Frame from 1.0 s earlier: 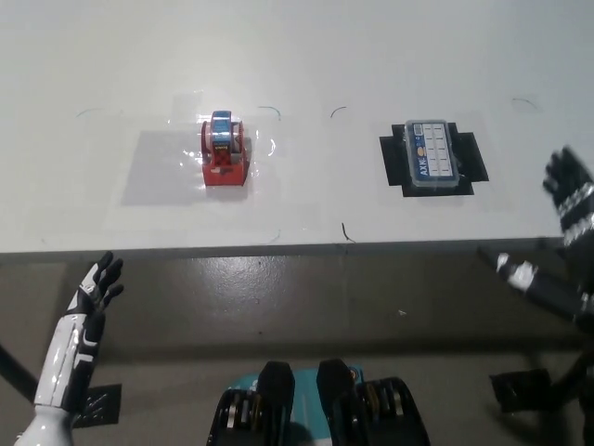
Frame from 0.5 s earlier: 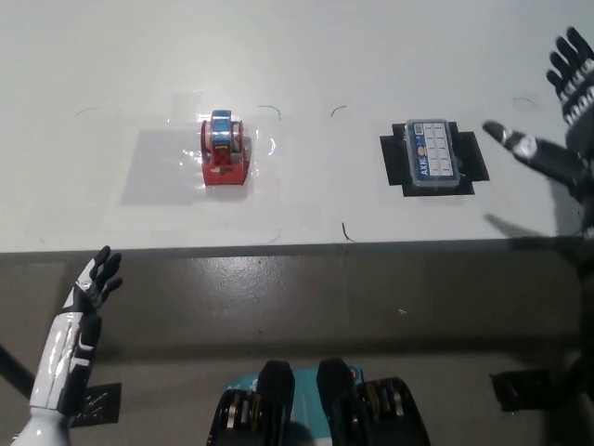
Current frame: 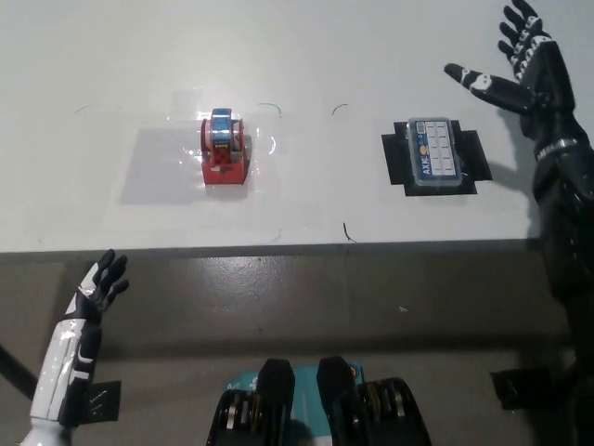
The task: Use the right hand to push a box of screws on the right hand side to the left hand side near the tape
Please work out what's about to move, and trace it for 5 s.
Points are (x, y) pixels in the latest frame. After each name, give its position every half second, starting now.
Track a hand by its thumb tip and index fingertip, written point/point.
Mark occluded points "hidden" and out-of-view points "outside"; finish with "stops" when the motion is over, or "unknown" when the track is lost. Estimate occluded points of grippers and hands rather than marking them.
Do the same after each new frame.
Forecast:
clear plastic screw box: (432, 153) (432, 153) (432, 153) (432, 153) (421, 154) (386, 159) (339, 168) (314, 174) (302, 177) (275, 185) (276, 186)
left hand: (93, 327)/(111, 251) (97, 329)/(117, 252) (96, 329)/(117, 249) (96, 327)/(117, 246) (96, 324)/(117, 242) (95, 321)/(116, 239) (92, 317)/(114, 234) (91, 315)/(113, 232) (89, 316)/(112, 231) stops
right hand: (445, 68)/(513, 0) (439, 82)/(496, 48) (446, 110)/(501, 82) (433, 121)/(488, 96) (405, 121)/(459, 98) (371, 121)/(421, 104) (334, 121)/(380, 112) (308, 127)/(354, 117) (295, 130)/(340, 119) (265, 139)/(311, 126) (274, 136)/(325, 118)

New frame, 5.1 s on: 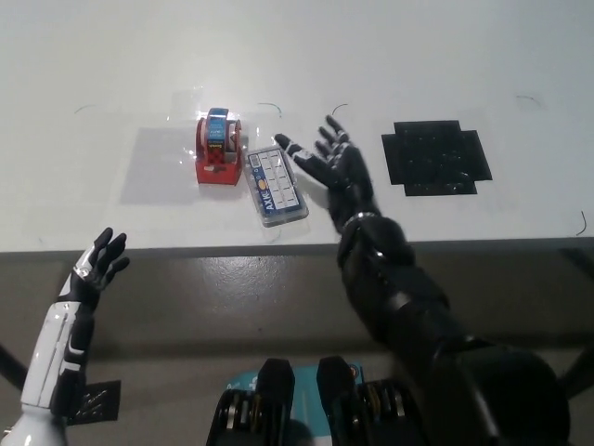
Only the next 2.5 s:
left hand: (85, 316)/(109, 229) (84, 316)/(108, 229) (84, 314)/(109, 228) (84, 311)/(109, 227) (84, 301)/(110, 216) (85, 314)/(110, 230)
right hand: (276, 136)/(328, 116) (367, 69)/(442, 30) (448, 121)/(529, 73) (519, 257)/(592, 194) (481, 361)/(560, 252) (450, 350)/(519, 255)

